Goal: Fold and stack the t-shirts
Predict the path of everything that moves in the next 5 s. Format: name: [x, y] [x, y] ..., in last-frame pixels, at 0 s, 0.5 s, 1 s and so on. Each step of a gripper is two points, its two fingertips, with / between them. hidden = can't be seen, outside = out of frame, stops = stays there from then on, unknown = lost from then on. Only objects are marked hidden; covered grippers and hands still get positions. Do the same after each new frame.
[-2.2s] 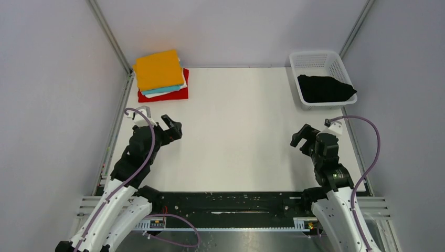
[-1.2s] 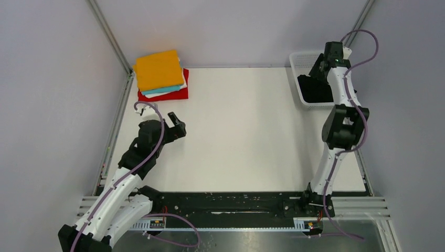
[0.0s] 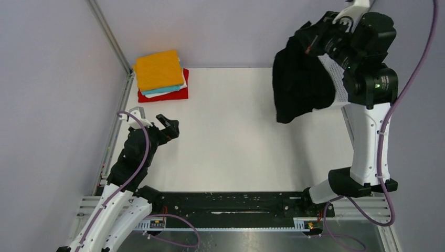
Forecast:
black t-shirt: [301, 80] [242, 131] [237, 147] [237, 147] [238, 147] [238, 139] [236, 124] [233, 123] [233, 133] [232, 126] [232, 125]
robot's left gripper: [158, 128]/[177, 120] [161, 129]/[179, 122] [176, 138]/[194, 131] [191, 145]/[206, 139] [213, 139]/[214, 139] [188, 117]/[189, 117] [134, 83]/[135, 82] [118, 90]/[119, 90] [157, 95]/[158, 94] [171, 94]/[173, 92] [153, 106]/[169, 95]
robot's right gripper: [298, 31]/[298, 31] [261, 102]/[261, 102] [267, 135]/[285, 138] [252, 158]/[269, 155] [250, 158]/[254, 157] [280, 139]/[281, 139] [318, 107]/[319, 107] [346, 101]/[347, 100] [300, 80]/[300, 80] [277, 68]/[277, 68] [271, 79]/[290, 78]

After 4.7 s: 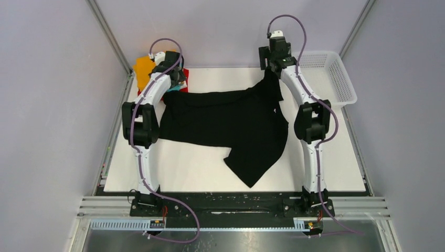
black t-shirt: [232, 125] [232, 125] [232, 125] [237, 126] [241, 127] [241, 127] [242, 128] [242, 128] [240, 129] stops
robot's left gripper: [162, 90]/[177, 81] [162, 122]/[178, 110] [181, 132]/[198, 123] [176, 136]/[194, 128] [148, 145]/[163, 133] [166, 144]/[184, 136] [155, 147]/[173, 143] [164, 143]/[184, 138] [149, 151]/[167, 143] [149, 157]/[165, 146] [157, 161]/[165, 154]
robot's right gripper: [266, 64]/[284, 61] [255, 117]/[274, 115] [241, 157]/[258, 155] [263, 145]/[278, 152] [267, 145]/[282, 153] [268, 146]/[283, 154] [270, 146]/[285, 154] stops

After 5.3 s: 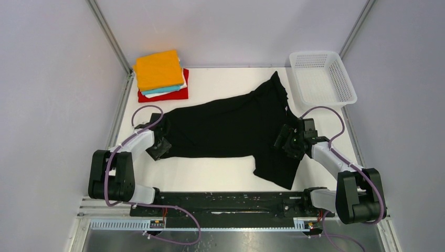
black t-shirt: [238, 130] [238, 130] [239, 130] [239, 130] [239, 130] [239, 130] [241, 128] [251, 125] [249, 130] [230, 144] [226, 144]
robot's left gripper: [159, 158]/[165, 153] [163, 149]/[164, 148] [166, 147]/[166, 147] [169, 146]/[170, 145] [169, 145]/[170, 145] [168, 144]/[169, 143] [167, 137]/[167, 137] [143, 93]/[144, 92] [78, 90]/[79, 89] [93, 86]/[94, 86] [150, 91]/[151, 91]
robot's right gripper: [272, 146]/[288, 154] [274, 149]/[290, 157] [272, 167]/[291, 172] [274, 186]/[291, 188] [273, 183]/[287, 185] [279, 183]/[279, 183] [283, 160]/[283, 160] [340, 107]/[340, 107] [442, 99]/[442, 99] [387, 75]/[387, 75] [303, 75]/[303, 75]

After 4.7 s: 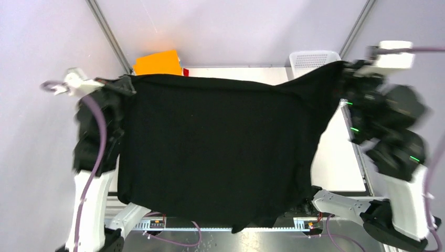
black t-shirt: [222, 146] [228, 143] [229, 134] [228, 135] [227, 135] [228, 130] stops
robot's left gripper: [126, 76]/[127, 76] [157, 92]/[158, 91] [164, 74]/[175, 65] [166, 80]/[183, 70] [178, 126]/[195, 117] [185, 131]/[202, 123] [185, 126]/[201, 117] [157, 144]/[171, 131] [138, 159]/[148, 141] [154, 154]/[165, 137] [158, 151]/[172, 137]
robot's right gripper: [342, 61]/[342, 61] [297, 74]/[297, 74] [275, 53]/[287, 53] [263, 87]/[282, 86] [255, 142]/[273, 143] [259, 129]/[276, 135] [261, 113]/[277, 119] [267, 133]/[284, 139] [267, 130]/[284, 136] [243, 140]/[260, 141] [256, 132]/[271, 139]

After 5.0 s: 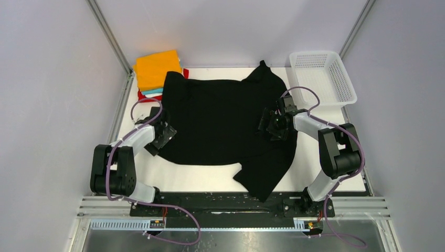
robot's left gripper: [157, 152]/[171, 138] [141, 166]/[153, 149] [154, 147]/[168, 132] [161, 142]/[175, 129] [153, 155]/[167, 141] [148, 155]/[162, 141] [154, 148]/[158, 144] [154, 149]/[154, 149] [151, 158]/[152, 157] [148, 168]/[151, 166] [144, 163]/[157, 146]

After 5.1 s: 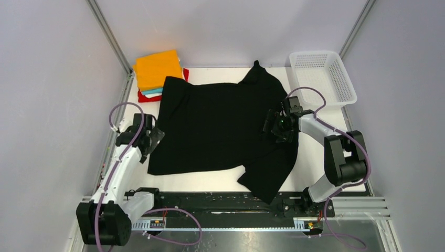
robot's left gripper: [145, 156]/[159, 139] [170, 130]/[185, 117] [179, 116]/[192, 104] [183, 107]/[196, 95] [149, 146]/[161, 129] [150, 156]/[158, 144] [155, 143]/[155, 143] [156, 145]/[157, 145] [157, 145]/[158, 145] [157, 146]/[157, 145] [154, 159]/[155, 158]
robot's right gripper: [260, 133]/[276, 140] [257, 124]/[274, 130] [264, 126]/[280, 134] [266, 123]/[282, 131] [273, 127]/[289, 134] [270, 130]/[286, 137] [270, 130]/[287, 137] [254, 155]/[273, 153] [251, 196]/[263, 188] [259, 189]/[259, 189] [265, 201]/[265, 201]

